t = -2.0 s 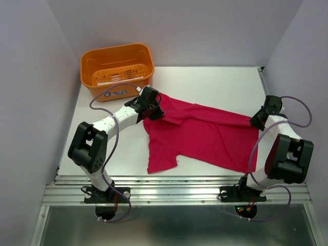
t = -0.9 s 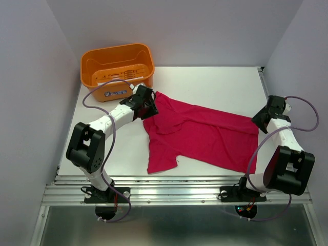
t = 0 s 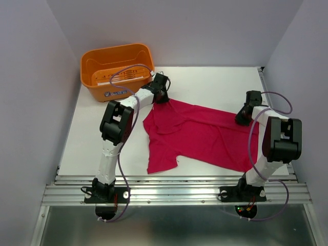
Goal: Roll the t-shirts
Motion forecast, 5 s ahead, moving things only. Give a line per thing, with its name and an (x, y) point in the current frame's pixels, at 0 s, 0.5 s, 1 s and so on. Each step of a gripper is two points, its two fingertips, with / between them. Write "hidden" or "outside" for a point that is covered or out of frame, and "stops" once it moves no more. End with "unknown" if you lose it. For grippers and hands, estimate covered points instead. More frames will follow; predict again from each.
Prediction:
red t-shirt: (200, 134) (208, 135) (208, 135) (208, 135) (208, 135) (208, 135) (208, 135) (208, 135) (208, 135) (207, 135) (203, 133)
orange plastic basket: (117, 72) (117, 72) (116, 72) (116, 72) (115, 72) (107, 71) (103, 71) stops
robot's left gripper: (164, 101)/(166, 101) (163, 102)/(165, 101) (160, 103)/(165, 102) (161, 94)/(167, 92) (159, 94)/(165, 93) (151, 93)/(156, 92) (149, 92)/(155, 91) (158, 93)/(164, 92) (161, 93)/(166, 92) (163, 95)/(163, 95) (156, 91)/(156, 91)
robot's right gripper: (238, 122)/(239, 123) (248, 125)/(248, 125) stops

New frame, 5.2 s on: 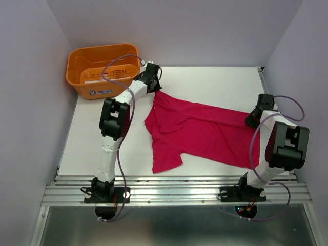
robot's left gripper: (157, 90)/(157, 90) (157, 91)/(157, 91) (158, 91)/(158, 91) (158, 91)/(158, 91) (158, 91)/(158, 91) (157, 91)/(157, 91) (155, 91)/(155, 91) (153, 93)/(158, 92) (154, 86)/(164, 84) (157, 124)/(165, 123) (161, 126)/(166, 125)
robot's right gripper: (248, 124)/(249, 125) (250, 119)/(253, 123) (253, 123)/(256, 127) (253, 128)/(255, 130) (257, 127)/(257, 127) (263, 124)/(263, 124) (263, 129)/(263, 129) (259, 130)/(262, 136) (263, 117)/(269, 125) (257, 119)/(262, 127) (256, 119)/(262, 127)

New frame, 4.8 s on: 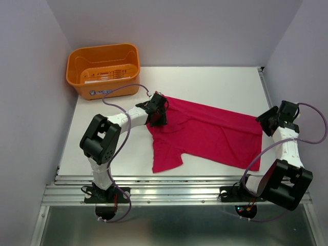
red t-shirt: (202, 133) (202, 133) (202, 134) (202, 135) (201, 137) (201, 137) (201, 137) (202, 133) (204, 123) stops
robot's left gripper: (159, 125)/(165, 124) (164, 127)/(164, 127) (165, 123)/(165, 123) (165, 128)/(165, 128) (162, 135)/(164, 134) (162, 110)/(166, 109) (161, 109)/(164, 108) (160, 104)/(163, 104) (162, 95)/(165, 94) (153, 94)/(157, 93) (150, 150)/(159, 148)
robot's right gripper: (256, 119)/(262, 127) (256, 119)/(262, 127) (255, 121)/(261, 129) (255, 121)/(261, 129) (252, 121)/(259, 130) (231, 116)/(241, 123) (232, 118)/(241, 125) (234, 118)/(243, 126) (236, 107)/(245, 115) (237, 110)/(247, 119) (239, 115)/(250, 125)

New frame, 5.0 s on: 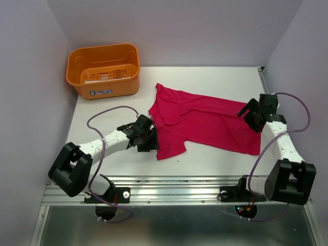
red t-shirt: (204, 121) (204, 121) (204, 121) (204, 121) (204, 121) (204, 121) (204, 120) (203, 120) (203, 119) (204, 116) (204, 114)
robot's left gripper: (150, 150)/(159, 149) (158, 158)/(164, 157) (161, 153)/(161, 153) (154, 154)/(164, 153) (160, 155)/(161, 155) (160, 148)/(160, 148) (152, 145)/(152, 145) (150, 143)/(150, 143) (150, 140)/(150, 140) (154, 118)/(154, 118) (159, 101)/(159, 101)
robot's right gripper: (239, 115)/(250, 125) (238, 118)/(249, 128) (233, 133)/(243, 145) (236, 141)/(245, 154) (239, 146)/(246, 160) (241, 148)/(246, 159) (244, 152)/(247, 160) (246, 151)/(248, 158) (247, 151)/(247, 151) (249, 143)/(249, 143) (250, 135)/(250, 135)

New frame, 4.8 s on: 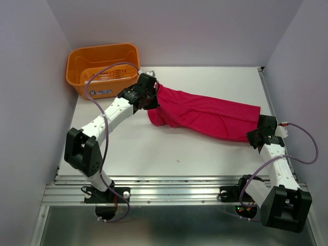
robot's left gripper: (157, 106)/(157, 106) (161, 99)/(161, 99) (163, 91)/(163, 91) (161, 91)/(161, 91) (159, 91)/(159, 91) (160, 89)/(167, 89) (154, 92)/(163, 91) (150, 115)/(158, 116) (156, 115)/(156, 115) (152, 113)/(152, 113) (152, 113)/(152, 113)
robot's right gripper: (250, 138)/(250, 138) (251, 129)/(251, 129) (250, 125)/(250, 125) (250, 122)/(250, 122) (250, 122)/(250, 122) (248, 116)/(251, 122) (235, 109)/(241, 115) (222, 112)/(229, 117) (220, 111)/(227, 115) (187, 110)/(195, 109) (172, 112)/(179, 108)

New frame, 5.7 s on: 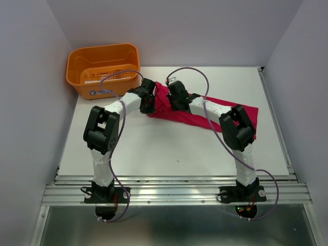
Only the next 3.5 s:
robot's right gripper: (175, 105)/(175, 105) (180, 101)/(181, 101) (173, 105)/(179, 103) (172, 106)/(176, 104) (169, 107)/(174, 105) (175, 107)/(175, 107) (179, 99)/(179, 99) (185, 100)/(185, 100)

